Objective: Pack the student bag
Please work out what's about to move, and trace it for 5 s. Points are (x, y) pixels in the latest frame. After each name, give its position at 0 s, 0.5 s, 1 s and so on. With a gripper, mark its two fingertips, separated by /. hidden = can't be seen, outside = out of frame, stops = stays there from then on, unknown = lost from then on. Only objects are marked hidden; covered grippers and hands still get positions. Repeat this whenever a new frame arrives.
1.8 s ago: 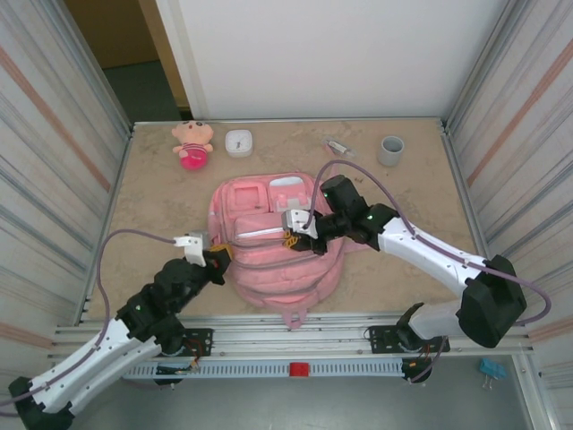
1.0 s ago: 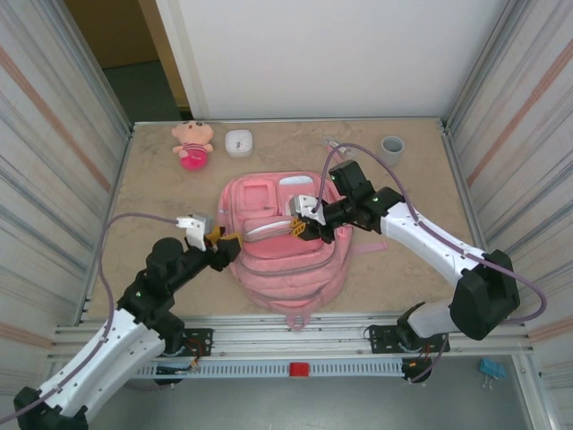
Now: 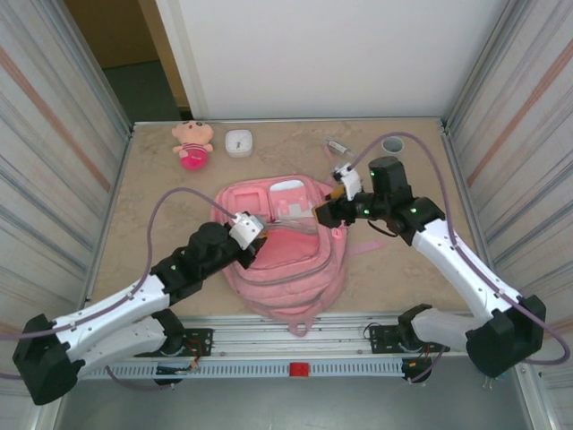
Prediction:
pink backpack: (281, 244) (273, 247) (257, 245) (251, 245) stops
small clear stationery case: (339, 148) (339, 148) (339, 148) (339, 148) (339, 148) hidden hidden (339, 148) (339, 150) (339, 151) (342, 179)
robot's left gripper: (264, 227)/(266, 229) (253, 237)/(256, 239) (245, 241)/(248, 242) (228, 233)/(254, 247) (211, 221)/(238, 227) (223, 208)/(253, 210) (246, 175)/(274, 176) (253, 173)/(277, 170) (247, 171)/(271, 167) (245, 179)/(269, 176) (238, 187)/(263, 184)
robot's right gripper: (312, 211)/(325, 199) (313, 228)/(327, 233) (288, 200)/(299, 205) (311, 185)/(325, 190) (319, 165)/(338, 165) (331, 142)/(351, 140) (342, 138)/(361, 139) (336, 133)/(353, 139) (332, 141)/(347, 147) (329, 151)/(340, 151) (327, 169)/(339, 168)

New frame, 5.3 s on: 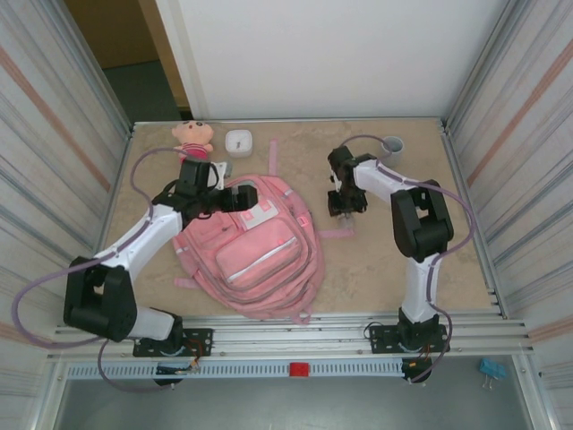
small clear stationery case: (346, 219) (347, 229) (347, 229) (348, 231) (330, 228) (326, 228) (324, 228) (329, 227) (314, 247) (300, 267) (295, 265)
robot's left gripper: (231, 198)/(256, 195) (216, 209)/(242, 207) (215, 221)/(240, 223) (253, 248)/(273, 270) (254, 253)/(272, 273) (241, 249)/(254, 260) (250, 252)/(262, 261) (252, 248)/(254, 250) (259, 248)/(261, 249) (256, 243)/(258, 244) (254, 242)/(255, 243)
robot's right gripper: (336, 213)/(348, 211) (335, 224)/(353, 221) (337, 224)/(351, 221) (338, 211)/(350, 211) (327, 212)/(337, 213) (320, 218)/(339, 219) (311, 225)/(333, 223) (318, 225)/(331, 224) (326, 213)/(338, 215) (290, 261)/(299, 266) (281, 253)/(290, 259)

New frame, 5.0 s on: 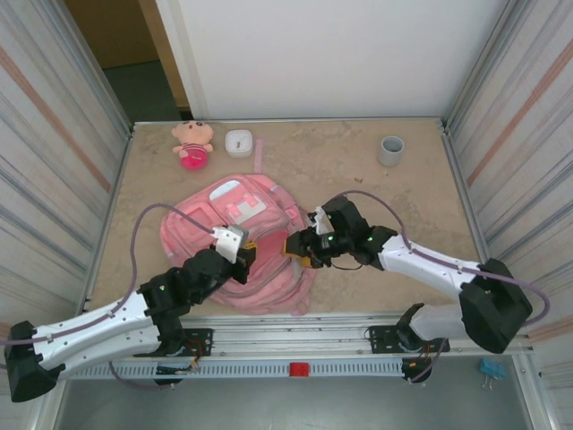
small clear stationery case: (295, 265) (292, 261) (287, 247) hidden hidden hidden hidden hidden hidden hidden hidden
robot's left gripper: (254, 242)/(256, 243) (268, 240)/(269, 241) (264, 238)/(266, 239) (264, 239)/(265, 239) (263, 240)/(265, 241) (250, 232)/(268, 241) (215, 237)/(238, 241) (224, 264)/(246, 267) (240, 275)/(258, 276) (245, 283)/(261, 286) (249, 286)/(257, 287)
robot's right gripper: (282, 253)/(290, 259) (277, 252)/(286, 258) (270, 239)/(280, 250) (276, 240)/(283, 248) (267, 231)/(271, 234) (298, 226)/(315, 226) (285, 285)/(288, 262) (285, 279)/(283, 256) (291, 259)/(293, 238) (290, 258)/(293, 238) (289, 246)/(290, 241)

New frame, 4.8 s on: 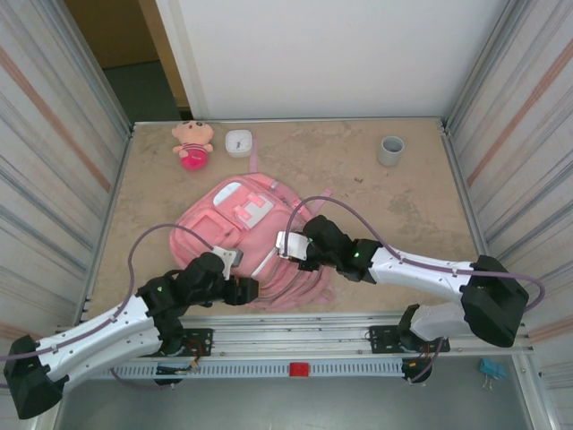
pink backpack: (252, 244) (252, 244) (255, 244) (255, 244) (254, 245) (254, 245) (261, 241) (269, 236) stops
robot's left gripper: (245, 284)/(260, 287) (250, 287)/(252, 287) (264, 290)/(265, 291) (267, 288)/(267, 288) (259, 286)/(260, 287) (270, 290)/(270, 290) (281, 264)/(295, 278) (273, 258)/(281, 285) (283, 248)/(289, 270) (293, 258)/(294, 260) (292, 253)/(293, 255)
robot's right gripper: (289, 250)/(290, 241) (289, 242)/(290, 240) (289, 238)/(290, 237) (295, 242)/(308, 231) (275, 266)/(284, 269) (270, 263)/(272, 264) (279, 250)/(281, 251) (299, 242)/(301, 242) (299, 241)/(300, 241) (301, 239)/(308, 238) (316, 273)/(328, 264)

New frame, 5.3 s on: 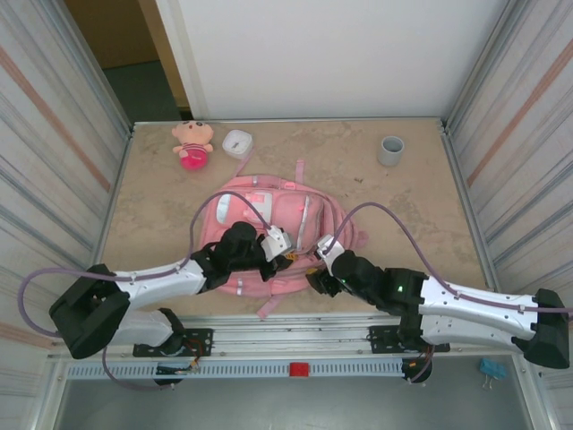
pink backpack: (274, 236) (274, 236) (274, 236) (273, 236) (274, 236) (272, 237) (275, 243) (278, 245) stops
robot's left gripper: (296, 253)/(297, 255) (298, 254)/(299, 256) (297, 251)/(297, 253) (294, 250)/(295, 252) (269, 235)/(282, 251) (224, 262)/(247, 259) (217, 247)/(237, 238) (228, 230)/(246, 220) (242, 269)/(254, 258) (249, 278)/(256, 267) (254, 273)/(254, 271)
robot's right gripper: (308, 271)/(321, 259) (303, 263)/(317, 251) (313, 254)/(317, 250) (321, 248)/(322, 247) (324, 247)/(325, 247) (318, 260)/(320, 259) (290, 291)/(290, 289) (268, 293)/(269, 292) stops

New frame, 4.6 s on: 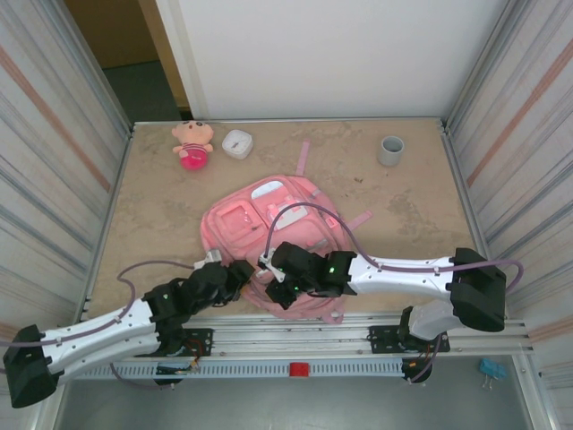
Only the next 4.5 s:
pink backpack: (280, 245) (280, 245) (260, 242) (261, 243) (262, 243) (263, 245) (265, 247) stops
robot's left gripper: (250, 278)/(256, 268) (249, 270)/(249, 270) (222, 268)/(228, 259) (260, 248)/(275, 261) (290, 256)/(291, 258) (278, 262)/(279, 265) (301, 252)/(304, 273) (307, 256)/(307, 257) (301, 259)/(301, 260) (287, 242)/(299, 268)
robot's right gripper: (268, 292)/(269, 291) (272, 287)/(273, 286) (302, 263)/(303, 262) (305, 259)/(306, 258) (305, 258)/(306, 257) (313, 254)/(314, 254) (311, 260)/(312, 259) (315, 257)/(316, 256) (311, 244)/(312, 244) (315, 220)/(333, 219)

